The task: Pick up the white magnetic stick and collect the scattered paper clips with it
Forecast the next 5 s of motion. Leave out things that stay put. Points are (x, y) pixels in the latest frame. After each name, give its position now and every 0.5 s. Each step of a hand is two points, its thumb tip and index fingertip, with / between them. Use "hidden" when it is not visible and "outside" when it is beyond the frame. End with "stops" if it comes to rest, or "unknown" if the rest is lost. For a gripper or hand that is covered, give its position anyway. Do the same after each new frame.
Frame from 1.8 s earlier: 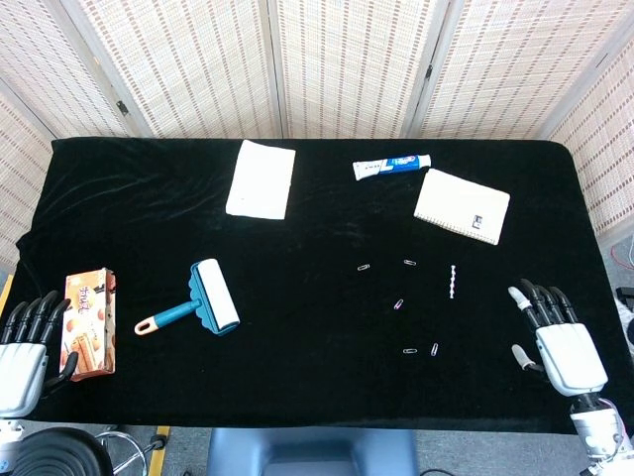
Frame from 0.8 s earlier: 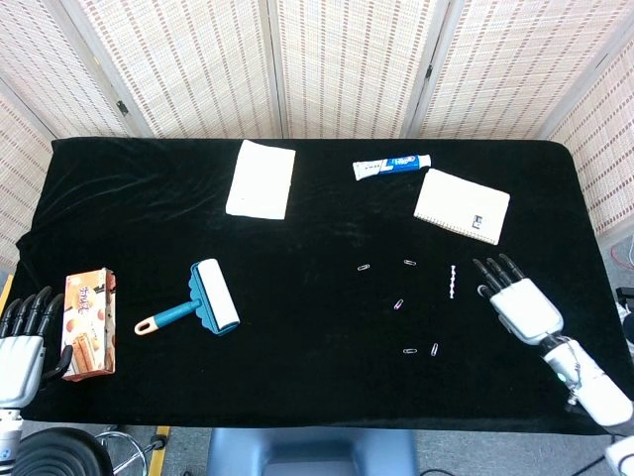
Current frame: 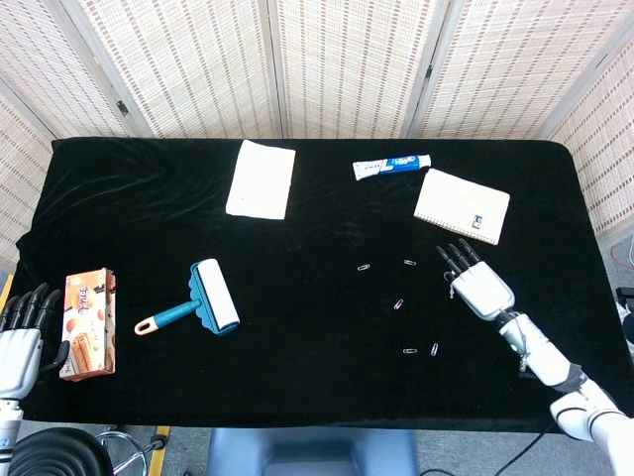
white magnetic stick: (453, 282) hidden hidden hidden hidden hidden hidden (433, 280) (426, 279) (423, 272) (420, 268)
right robot hand: (457, 289)/(446, 276) (449, 286)/(436, 278) (445, 285)/(434, 281) (444, 284)/(436, 280) (444, 283)/(437, 278) (443, 282)/(436, 276) (441, 281)/(435, 275) (435, 286)/(431, 276) (430, 287)/(427, 276) (427, 278)/(425, 268) (422, 274)/(420, 264)

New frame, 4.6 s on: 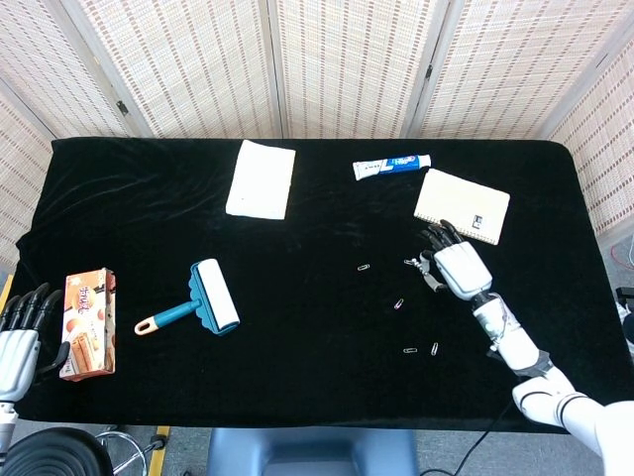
white magnetic stick: (423, 271) (419, 268) (402, 272) (385, 274) (376, 274) (381, 283) (410, 307) (412, 313) (413, 318) (415, 331) (419, 360)
paper clip: (409, 262) (410, 261) (392, 265) (375, 267) (366, 267) (371, 276) (399, 301) (401, 306) (400, 310) (402, 322) (405, 351)
paper clip: (364, 267) (364, 267) (364, 267) (364, 267) (363, 266) (368, 275) (397, 299) (398, 304) (397, 310) (399, 323) (402, 352)
paper clip: (398, 303) (398, 303) (398, 303) (398, 303) (398, 303) (398, 303) (398, 303) (399, 303) (400, 307) (402, 319) (405, 348)
left robot hand: (67, 343)/(61, 291) (63, 342)/(57, 290) (63, 342)/(56, 290) (57, 343)/(48, 290) (53, 344)/(43, 292) (56, 346)/(49, 293) (73, 352)/(69, 301) (75, 355)/(71, 302) (76, 355)/(73, 303) (79, 356)/(76, 305) (83, 362)/(81, 310)
right robot hand: (426, 276)/(424, 266) (421, 274)/(419, 264) (405, 278)/(404, 269) (389, 281)/(388, 272) (380, 281)/(379, 272) (387, 292)/(386, 282) (418, 317)/(417, 308) (417, 321)/(416, 313) (418, 326)/(417, 317) (422, 339)/(421, 330) (426, 370)/(425, 361)

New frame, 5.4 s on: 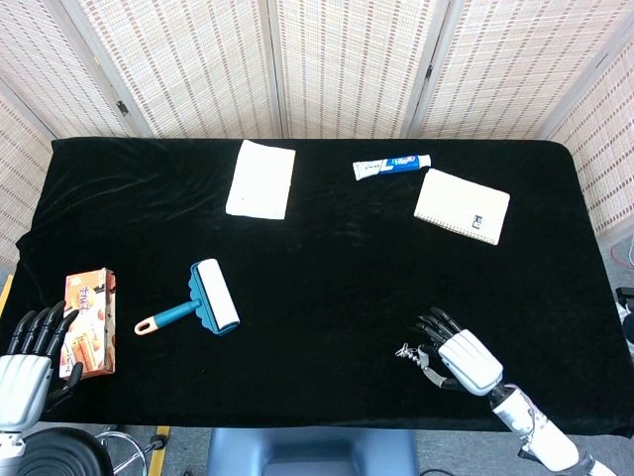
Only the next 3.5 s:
white magnetic stick: (418, 360) (417, 356) (429, 343) (478, 328) (509, 328) (514, 341) (514, 357) (514, 357)
paper clip: (405, 351) (404, 348) (416, 335) (466, 318) (497, 316) (507, 326) (513, 337) (513, 337)
paper clip: (401, 352) (400, 348) (412, 335) (462, 317) (493, 315) (503, 325) (509, 336) (509, 336)
paper clip: (404, 349) (403, 345) (417, 332) (467, 315) (498, 313) (508, 323) (514, 335) (514, 335)
paper clip: (410, 350) (409, 347) (422, 335) (472, 319) (502, 318) (511, 327) (517, 337) (517, 337)
right robot hand: (424, 369)/(423, 360) (423, 365)/(422, 356) (437, 354)/(437, 346) (484, 342)/(486, 332) (513, 340)/(516, 331) (529, 343)/(530, 310) (543, 347)/(543, 285) (539, 365)/(538, 299)

